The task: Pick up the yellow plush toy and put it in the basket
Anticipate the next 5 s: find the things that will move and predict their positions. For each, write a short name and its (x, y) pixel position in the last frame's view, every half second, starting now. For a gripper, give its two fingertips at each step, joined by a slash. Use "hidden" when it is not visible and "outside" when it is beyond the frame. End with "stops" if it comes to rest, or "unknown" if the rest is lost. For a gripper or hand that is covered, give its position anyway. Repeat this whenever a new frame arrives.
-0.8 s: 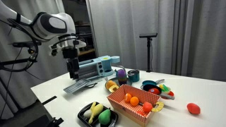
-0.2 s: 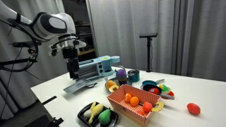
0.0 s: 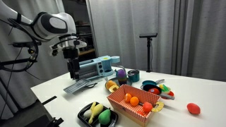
yellow plush banana toy: (94, 112) (94, 112) (94, 112) (94, 112) (94, 112) (94, 112) (94, 112) (94, 112) (97, 104) (101, 86) (112, 76)
gripper: (78, 79)/(73, 78) (85, 85)/(79, 83) (89, 93)/(84, 91) (90, 93)/(86, 90) (95, 96)/(91, 92) (97, 105)/(94, 100) (99, 113)/(96, 107) (98, 117)/(96, 113) (99, 107)/(99, 106) (103, 88)/(103, 87) (115, 75)/(115, 74)

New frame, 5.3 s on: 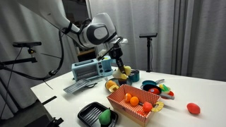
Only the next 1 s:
yellow plush banana toy: (122, 73) (129, 80) (132, 84)
gripper: (124, 75)/(124, 74) (132, 83)/(132, 82) (134, 87)/(134, 86)

